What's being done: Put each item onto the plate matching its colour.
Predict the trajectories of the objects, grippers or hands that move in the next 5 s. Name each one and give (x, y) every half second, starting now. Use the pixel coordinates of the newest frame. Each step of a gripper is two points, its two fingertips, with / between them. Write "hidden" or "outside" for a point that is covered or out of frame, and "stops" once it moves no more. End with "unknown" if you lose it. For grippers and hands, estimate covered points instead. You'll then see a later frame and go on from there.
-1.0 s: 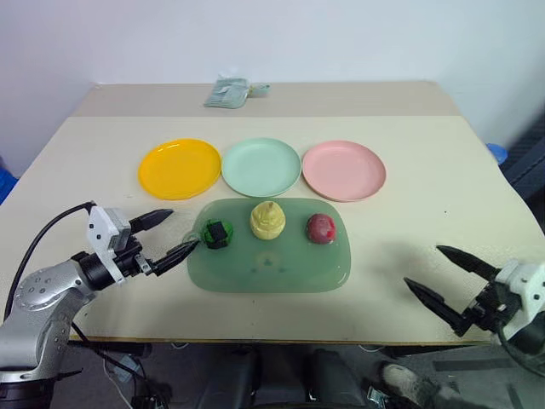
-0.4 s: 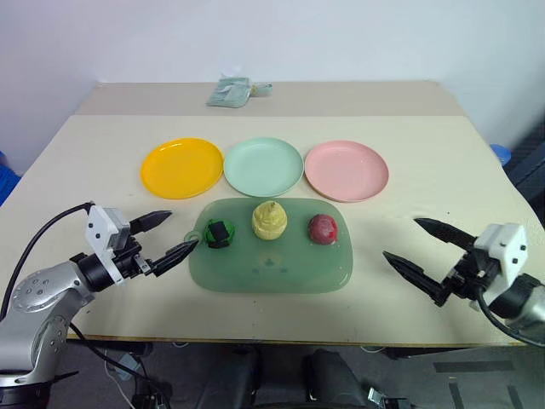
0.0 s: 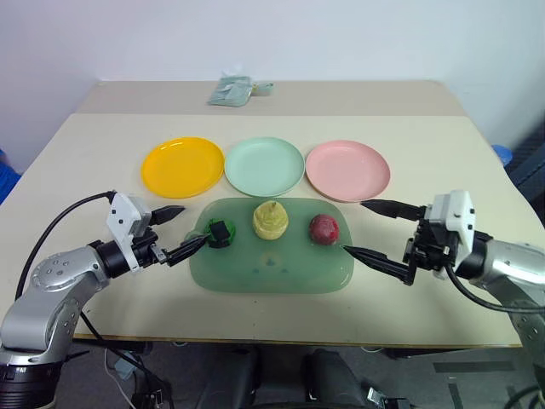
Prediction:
green toy fruit with black patch: (219, 233) (219, 233) (217, 223) (211, 190) (239, 149) (241, 162) (247, 164) (247, 164) (247, 164) (248, 164) (252, 164)
yellow pear: (269, 220) (269, 220) (270, 220) (272, 220) (268, 219) (262, 219) (267, 218) (265, 213) (262, 208) (241, 194) (184, 161)
left gripper: (186, 208)/(210, 235) (195, 213)/(219, 240) (205, 208)/(227, 230) (203, 183)/(223, 196) (235, 143)/(252, 154) (237, 135)/(266, 146) (246, 163)/(266, 187) (251, 174)/(270, 197) (256, 182)/(275, 204) (237, 177)/(257, 193) (178, 150)/(198, 154)
right gripper: (359, 203)/(342, 246) (335, 204)/(326, 250) (331, 203)/(320, 248) (330, 198)/(316, 242) (341, 140)/(309, 167) (341, 138)/(307, 161) (352, 174)/(319, 198) (362, 183)/(329, 208) (372, 189)/(339, 216) (373, 190)/(340, 217) (363, 185)/(332, 214)

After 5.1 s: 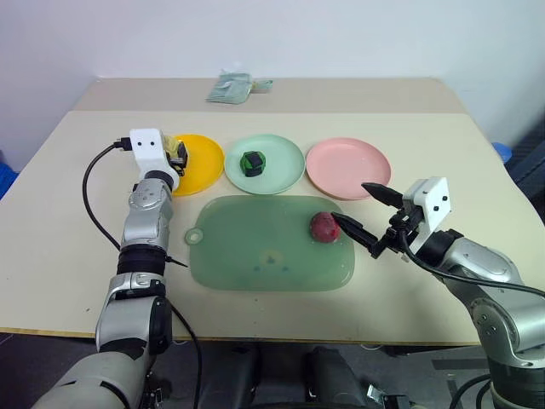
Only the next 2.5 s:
yellow pear: (169, 152) (195, 154) (188, 157) stops
red round fruit: (324, 227) (318, 227) (318, 227) (323, 210) (340, 150) (341, 159)
left gripper: (162, 143)/(183, 143) (159, 144)/(195, 147) (203, 218)/(215, 258) (209, 221)/(221, 265) (227, 198)/(250, 233) (237, 179)/(267, 207)
right gripper: (361, 184)/(330, 213) (347, 185)/(318, 212) (321, 206)/(303, 235) (326, 200)/(307, 219) (346, 143)/(322, 155) (338, 144)/(318, 153)

